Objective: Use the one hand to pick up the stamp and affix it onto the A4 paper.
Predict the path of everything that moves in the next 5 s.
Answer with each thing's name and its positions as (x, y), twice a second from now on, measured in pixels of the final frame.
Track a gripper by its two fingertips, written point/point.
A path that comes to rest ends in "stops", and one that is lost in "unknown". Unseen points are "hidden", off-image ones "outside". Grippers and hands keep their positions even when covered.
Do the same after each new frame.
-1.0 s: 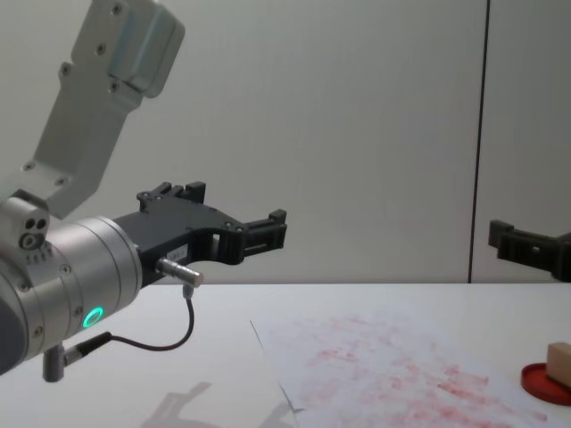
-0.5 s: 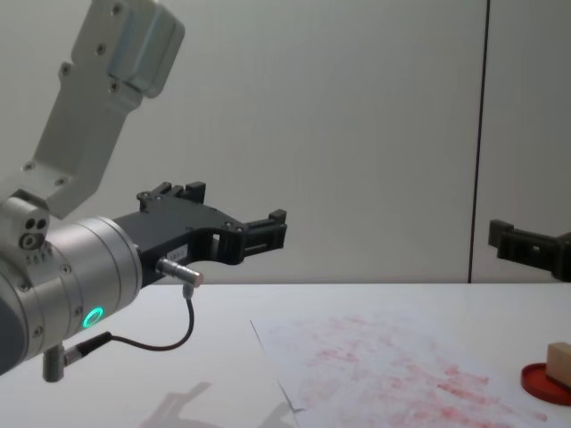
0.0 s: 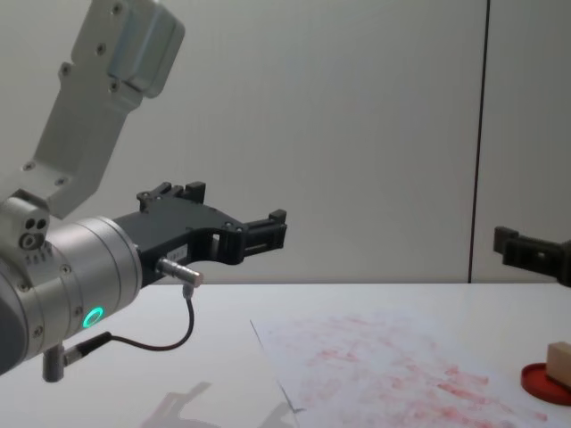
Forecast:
wooden stamp: (567, 366) (567, 366) (567, 366) (567, 366) (567, 366) (550, 360) (505, 344) (461, 327) (435, 342) (421, 377) (406, 411)
right gripper: (501, 239)/(569, 226) (528, 284)/(569, 273) (542, 331)/(569, 319) (543, 357)/(569, 346) (547, 368)/(569, 360) (536, 363)/(556, 357) (494, 345)/(517, 339) (453, 327)/(479, 320) (427, 341)/(455, 334) (412, 377)/(439, 368) (397, 412)/(424, 402)

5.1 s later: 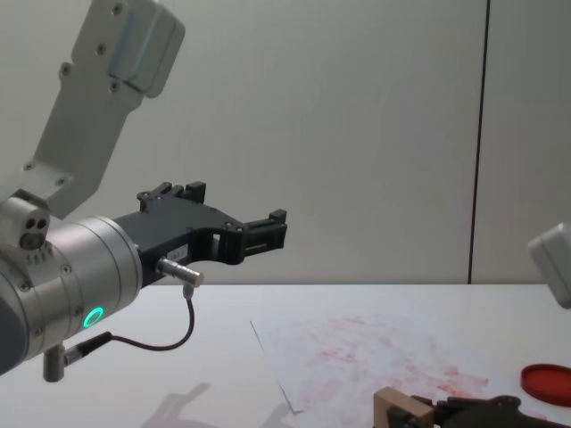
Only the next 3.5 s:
wooden stamp: (403, 418) (403, 421) (420, 356) (483, 327) (537, 308) (557, 333) (563, 355) (565, 360)
right gripper: (394, 419)/(421, 409) (394, 423)/(421, 412) (411, 358)/(439, 350) (474, 326)/(502, 319) (529, 306)/(555, 300) (549, 331)/(568, 325) (555, 353)/(569, 346) (544, 357)/(569, 347)

